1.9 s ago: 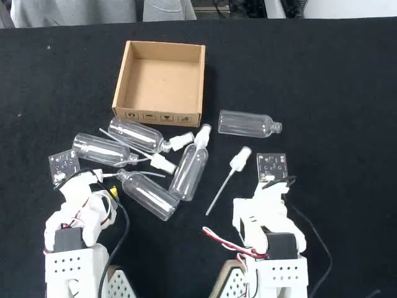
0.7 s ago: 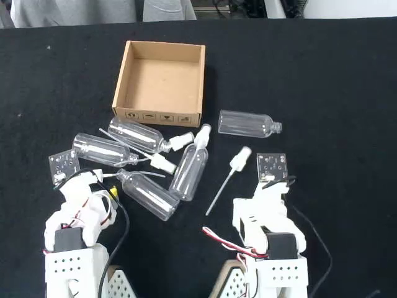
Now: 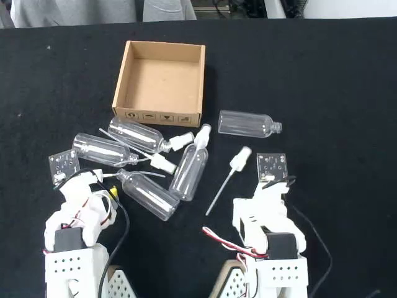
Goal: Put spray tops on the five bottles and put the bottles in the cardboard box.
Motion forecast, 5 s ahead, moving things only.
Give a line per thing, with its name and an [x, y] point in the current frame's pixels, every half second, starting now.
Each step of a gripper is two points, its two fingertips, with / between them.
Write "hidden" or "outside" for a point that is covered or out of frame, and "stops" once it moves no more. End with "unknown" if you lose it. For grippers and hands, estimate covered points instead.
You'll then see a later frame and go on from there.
right gripper: [281, 196]/[275, 197] [284, 194]/[278, 195] [287, 180]/[280, 183] [291, 165]/[282, 169] [310, 149]/[286, 160] [303, 136]/[273, 151] [278, 122]/[254, 139] [261, 113]/[242, 133] [254, 113]/[238, 134] [252, 116]/[237, 138] [250, 119]/[236, 141]

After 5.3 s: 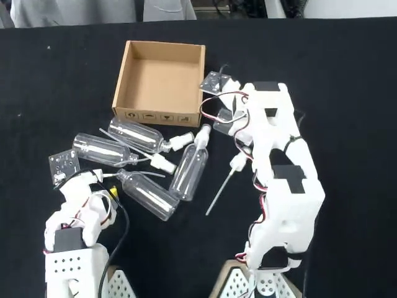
clear plastic bottle: [243, 128] [239, 135] [247, 138] [254, 141] [257, 143] [279, 146] [296, 150] [302, 146] [309, 156] [312, 170] [313, 174]
right gripper: [249, 120]/[236, 143] [248, 125]/[239, 146] [255, 129]/[244, 149] [260, 133]/[249, 152] [264, 133]/[249, 150] [288, 137]/[268, 142] [308, 141]/[287, 136] [317, 143]/[300, 130] [325, 159]/[314, 140] [324, 179]/[320, 158] [322, 186]/[322, 164]

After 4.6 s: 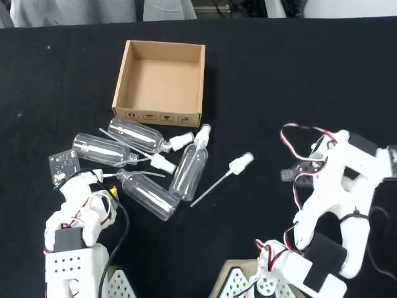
right gripper: [323, 183]/[321, 161] [321, 186]/[322, 165] [322, 187]/[322, 162] [323, 187]/[322, 159] [325, 187]/[320, 157] [333, 181]/[314, 159] [338, 172]/[305, 175] [336, 165]/[309, 183] [332, 164]/[308, 187] [327, 162]/[308, 190] [321, 162]/[306, 193]

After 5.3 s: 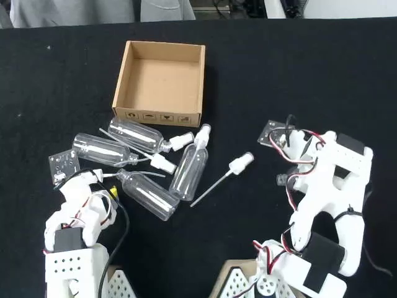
clear plastic bottle: [309, 178] [309, 179] [310, 183] [312, 189] [312, 191] [312, 193] [313, 193] [313, 193] [313, 194] [311, 199] [313, 202]
right gripper: [316, 164]/[303, 194] [314, 167]/[302, 194] [313, 171]/[302, 194] [315, 176]/[302, 196] [317, 179]/[301, 197] [318, 181]/[303, 200] [319, 182]/[305, 201] [319, 181]/[304, 199] [318, 179]/[301, 196] [317, 182]/[298, 196] [319, 186]/[300, 199]

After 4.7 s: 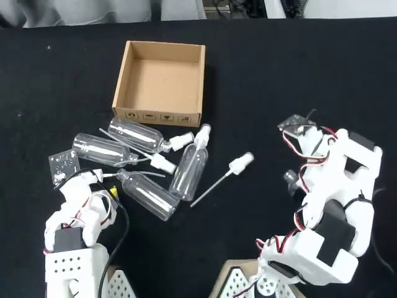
clear plastic bottle: [311, 201] [315, 202] [313, 202] [311, 205] [309, 208] [308, 209] hidden hidden hidden hidden [306, 215]
left gripper: [114, 188]/[108, 190] [114, 188]/[108, 190] [114, 188]/[108, 190] [114, 188]/[108, 190] [114, 188]/[108, 190] [114, 188]/[108, 190] [115, 188]/[108, 190] [113, 187]/[106, 189] [107, 184]/[98, 187] [100, 166]/[81, 172] [92, 151]/[65, 158]
right gripper: [316, 183]/[298, 197] [321, 188]/[301, 200] [321, 192]/[301, 202] [320, 196]/[299, 205] [319, 200]/[298, 208] [317, 206]/[295, 211] [316, 210]/[294, 213] [316, 212]/[294, 212] stops

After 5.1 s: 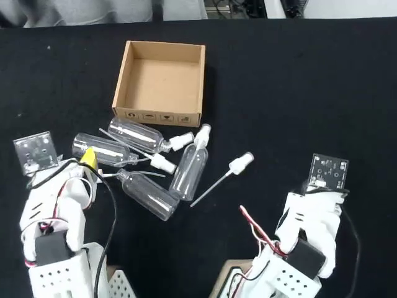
left gripper: [91, 148]/[61, 156] [117, 151]/[88, 153] [143, 152]/[115, 148] [171, 149]/[146, 140] [188, 139]/[166, 129] [213, 136]/[187, 125] [220, 135]/[194, 126] [216, 138]/[191, 130] [214, 133]/[191, 125] [212, 127]/[191, 119] [217, 129]/[193, 121]

